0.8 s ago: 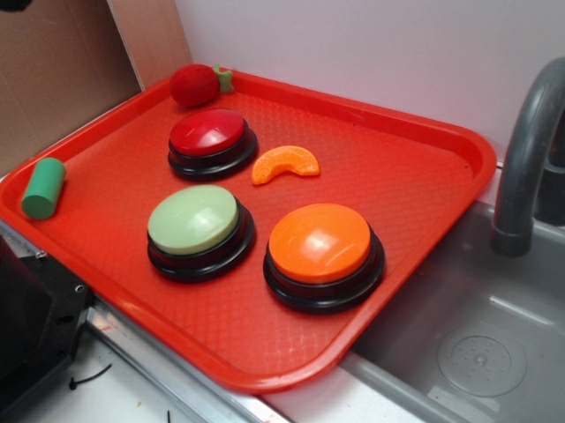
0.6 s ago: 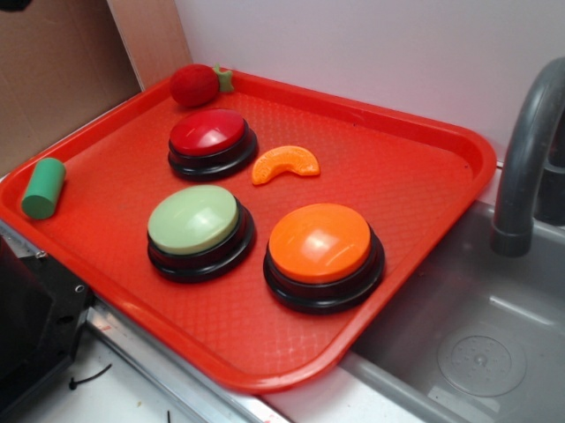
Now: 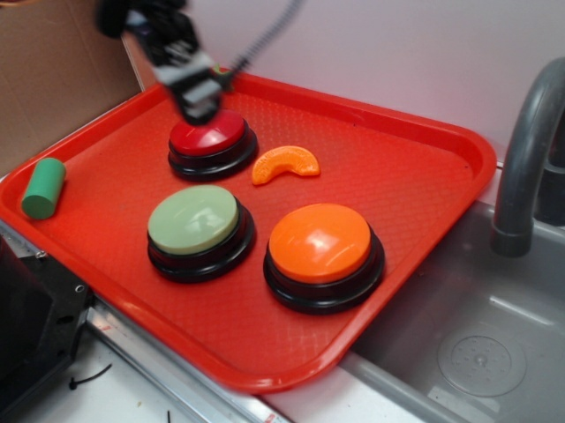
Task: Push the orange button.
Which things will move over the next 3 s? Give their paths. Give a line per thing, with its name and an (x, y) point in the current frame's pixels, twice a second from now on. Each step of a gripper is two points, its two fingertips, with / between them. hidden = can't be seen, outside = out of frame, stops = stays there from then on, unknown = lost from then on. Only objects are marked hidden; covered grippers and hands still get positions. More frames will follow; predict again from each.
robot's right gripper: (179, 67)/(205, 110) (345, 135)/(330, 192) (347, 205)/(309, 261) (337, 226)/(294, 286) (322, 220)/(284, 278) (288, 161)/(255, 221) (295, 136)/(272, 197)

